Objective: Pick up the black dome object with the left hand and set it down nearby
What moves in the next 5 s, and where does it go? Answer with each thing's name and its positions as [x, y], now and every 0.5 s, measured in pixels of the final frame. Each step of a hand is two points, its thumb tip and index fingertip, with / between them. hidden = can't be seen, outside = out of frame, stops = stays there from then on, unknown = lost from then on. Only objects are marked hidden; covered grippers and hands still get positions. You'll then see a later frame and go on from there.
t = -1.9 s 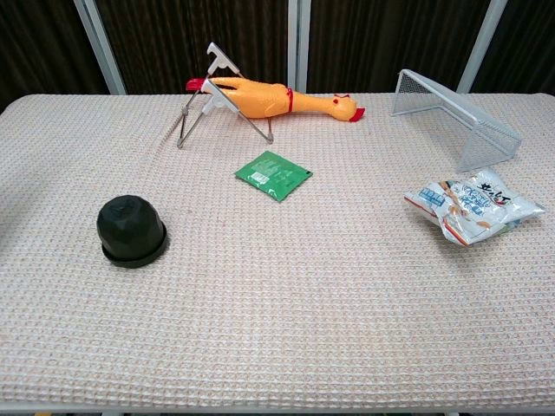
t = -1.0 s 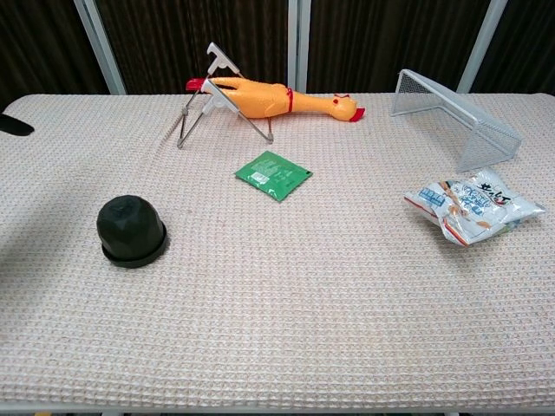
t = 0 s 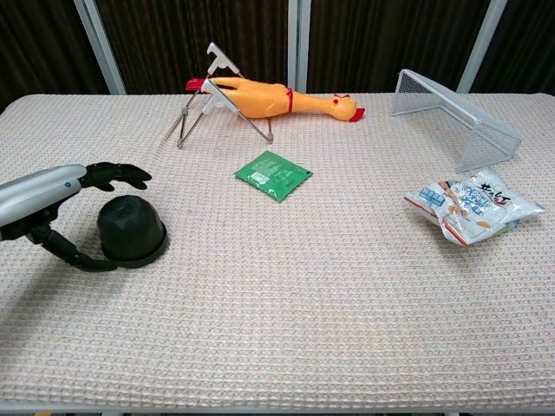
black dome cup: [130, 228] [130, 228] [130, 227] [131, 225] [131, 224] [128, 221] [135, 202] [148, 40] [140, 140] [151, 33] [142, 166]
black round base tray: [134, 243] [134, 243] [134, 242] [135, 241] [135, 240] [133, 237] [140, 217] [154, 57] [145, 156] [155, 52] [146, 181]
left robot hand: [117, 267]/[152, 178] [128, 271]/[164, 184] [134, 271]/[169, 187] [134, 269]/[168, 190] [137, 269]/[169, 197] [136, 264]/[165, 200] [144, 245]/[169, 190] [161, 94]/[187, 30] [147, 184]/[173, 138] [147, 85]/[189, 24] [142, 210]/[176, 164]

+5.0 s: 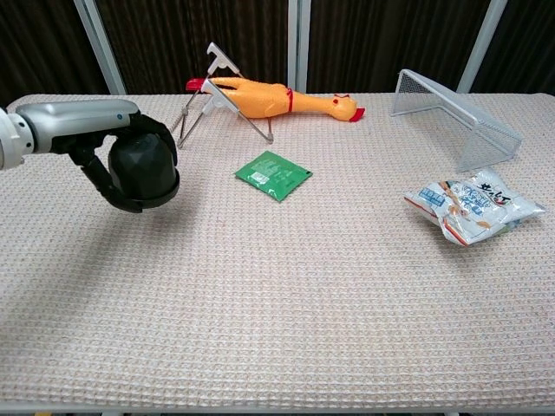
black dome cup: [142, 166] [240, 175] [228, 170] [216, 163] [210, 164] [145, 125] [201, 156] [118, 99] [184, 135] [161, 127] [165, 151]
black round base tray: [146, 181] [243, 192] [232, 187] [220, 179] [213, 180] [148, 142] [205, 174] [120, 116] [188, 151] [165, 143] [169, 166]
left robot hand: [142, 210]/[176, 164] [236, 230]/[279, 171] [225, 224]/[268, 165] [213, 216]/[256, 157] [207, 215]/[248, 160] [147, 170]/[175, 123] [200, 208]/[239, 153] [122, 145]/[145, 95] [187, 182]/[216, 132] [166, 170]/[190, 124] [171, 193]/[194, 146]

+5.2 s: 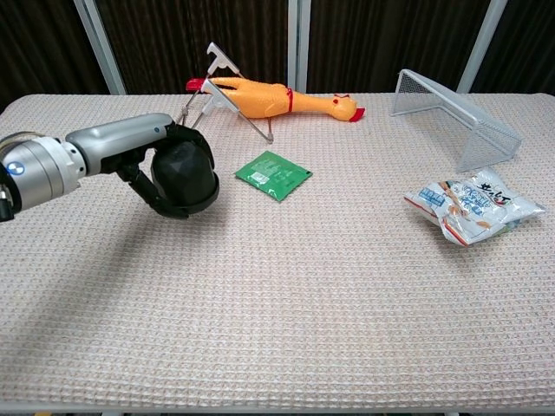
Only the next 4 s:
black dome cup: [183, 173] [182, 198] [182, 199] [182, 200] [183, 199] [178, 183] [158, 156] [143, 161] [142, 169]
black round base tray: [187, 188] [186, 211] [186, 214] stops
left robot hand: [188, 216]/[213, 167] [186, 236]/[211, 191] [186, 237]/[217, 180] [181, 232]/[214, 176] [180, 225]/[210, 174] [175, 207]/[200, 161] [154, 179]/[178, 131] [127, 172]/[149, 107] [102, 144]/[120, 69]

